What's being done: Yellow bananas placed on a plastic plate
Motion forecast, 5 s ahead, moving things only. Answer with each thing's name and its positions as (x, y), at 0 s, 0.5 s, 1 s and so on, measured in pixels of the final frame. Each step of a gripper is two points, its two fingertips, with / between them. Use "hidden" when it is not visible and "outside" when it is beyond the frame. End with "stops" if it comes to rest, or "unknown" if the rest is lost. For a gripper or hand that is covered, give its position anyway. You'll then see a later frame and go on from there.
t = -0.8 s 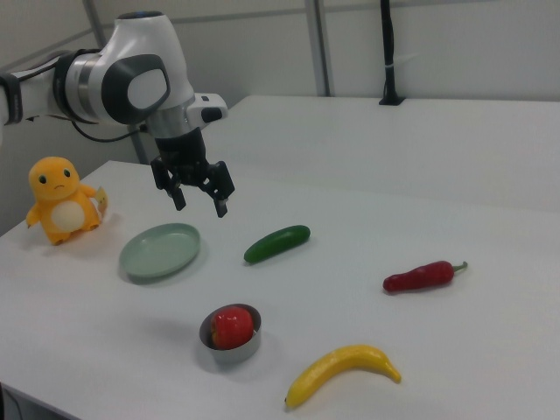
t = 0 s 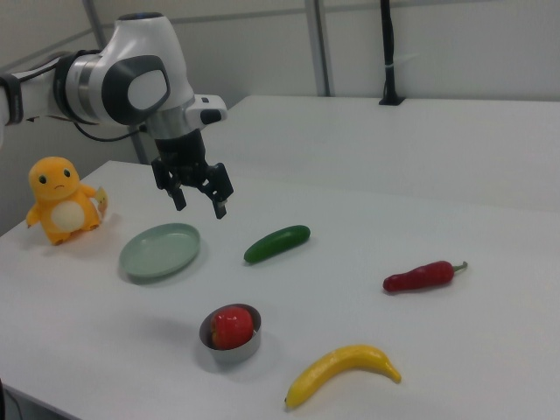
yellow banana: (339, 366) (339, 366) (339, 366) (339, 366) (339, 366) (339, 366) (339, 364) (323, 318) (306, 273) (284, 230) (216, 210)
gripper: (222, 216)/(185, 209) (244, 238)/(209, 226) (294, 283)/(262, 262) (326, 335)/(296, 308) (343, 374)/(313, 347) (342, 383)/(322, 365) (340, 373)/(332, 366) (348, 357)/(339, 350) (337, 307)/(329, 301) (286, 236)/(279, 230) (218, 217)/(211, 212)

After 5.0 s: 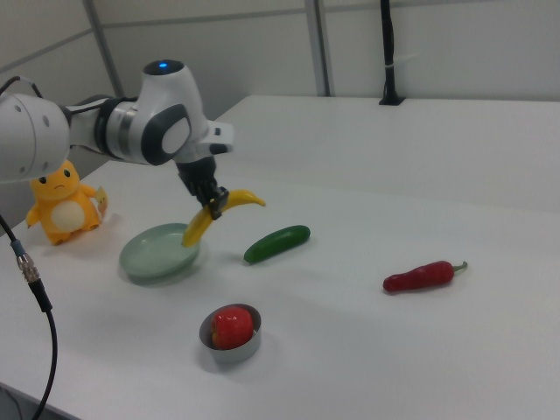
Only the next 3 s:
yellow banana: (218, 209) (181, 218) (171, 232) (165, 242) stops
gripper: (221, 217)/(214, 213) (182, 223)/(175, 219) (172, 230)/(162, 225) (181, 227)/(157, 215) (180, 218)/(156, 207) (186, 221)/(158, 214) (224, 219)/(193, 210)

